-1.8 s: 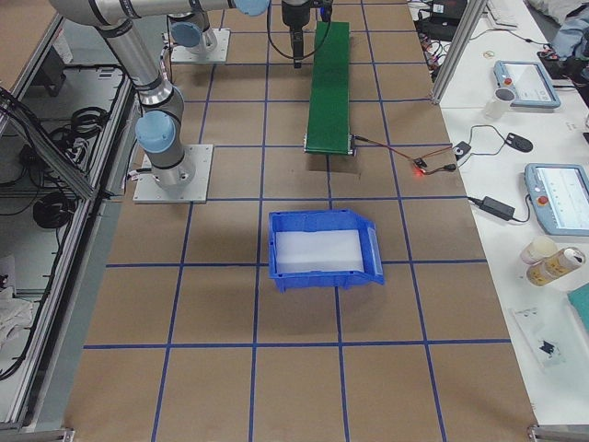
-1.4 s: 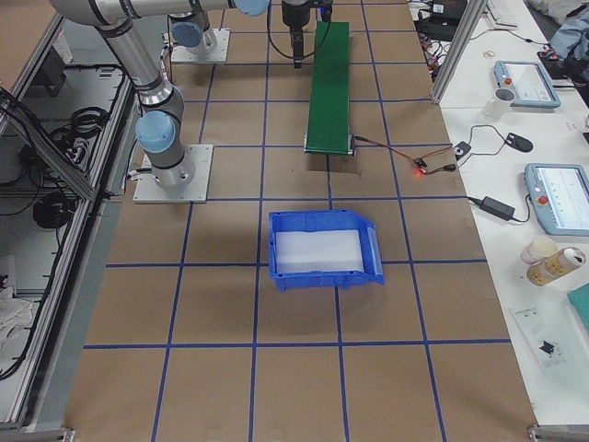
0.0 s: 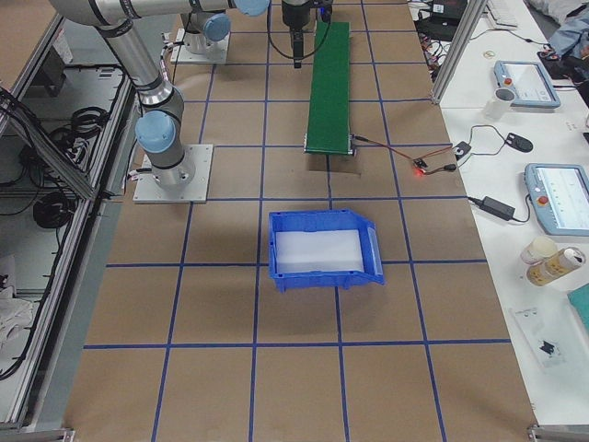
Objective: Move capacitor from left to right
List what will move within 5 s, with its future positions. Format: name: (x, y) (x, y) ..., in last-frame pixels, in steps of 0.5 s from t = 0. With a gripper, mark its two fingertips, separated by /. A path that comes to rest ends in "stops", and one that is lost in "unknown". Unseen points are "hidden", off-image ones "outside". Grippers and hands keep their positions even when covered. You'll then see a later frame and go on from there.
robot's left gripper: outside outside outside/(301, 2) outside/(300, 7) outside/(297, 6) outside/(296, 2) outside outside (333, 2)/(333, 6) (331, 18)/(330, 22) (333, 22)/(333, 26)

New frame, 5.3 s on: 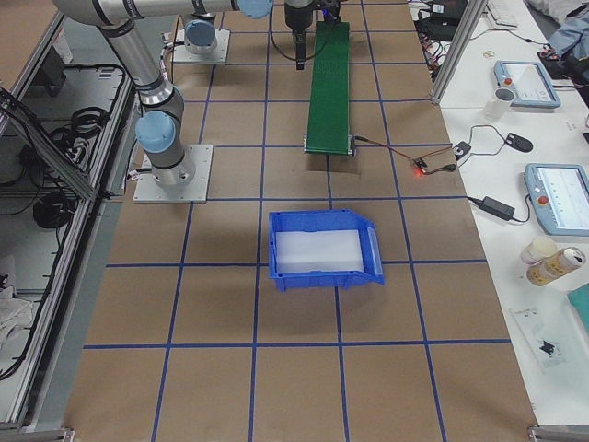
robot's left gripper: (334, 24)/(335, 27) (334, 22)/(335, 27) outside/(331, 10) outside outside stops
robot's right gripper: (299, 52)/(300, 70) (311, 61)/(314, 79) (325, 77)/(327, 95) (327, 97)/(331, 116) (329, 112)/(332, 133) stops

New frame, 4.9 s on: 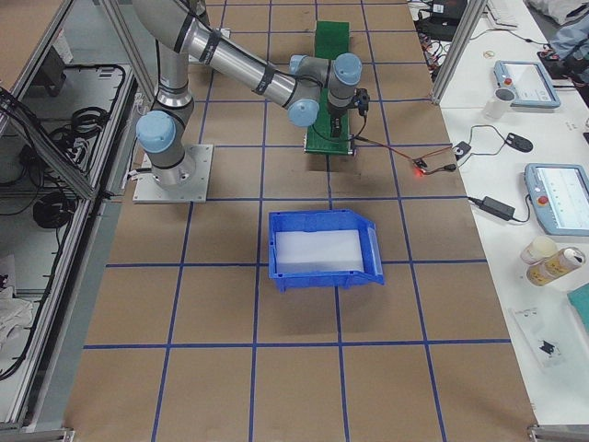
small dark cylindrical capacitor: hidden hidden hidden hidden hidden hidden (331, 130) (340, 142) (344, 165) (337, 203) (331, 241)
robot's right gripper: (332, 115)/(333, 136) (332, 116)/(333, 136) (331, 113)/(332, 133) (331, 110)/(331, 130) (331, 106)/(331, 126) (331, 109)/(330, 128) (329, 120)/(330, 134) (335, 137)/(336, 143) (342, 160)/(344, 167) (332, 217)/(336, 225) (327, 241)/(332, 252)

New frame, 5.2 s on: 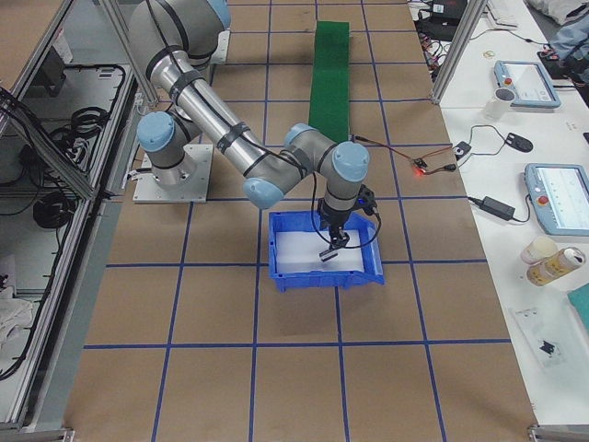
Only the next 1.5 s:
robot's right gripper: (324, 232)/(331, 249) (320, 157)/(327, 181) (314, 89)/(318, 108) (311, 72)/(314, 89)

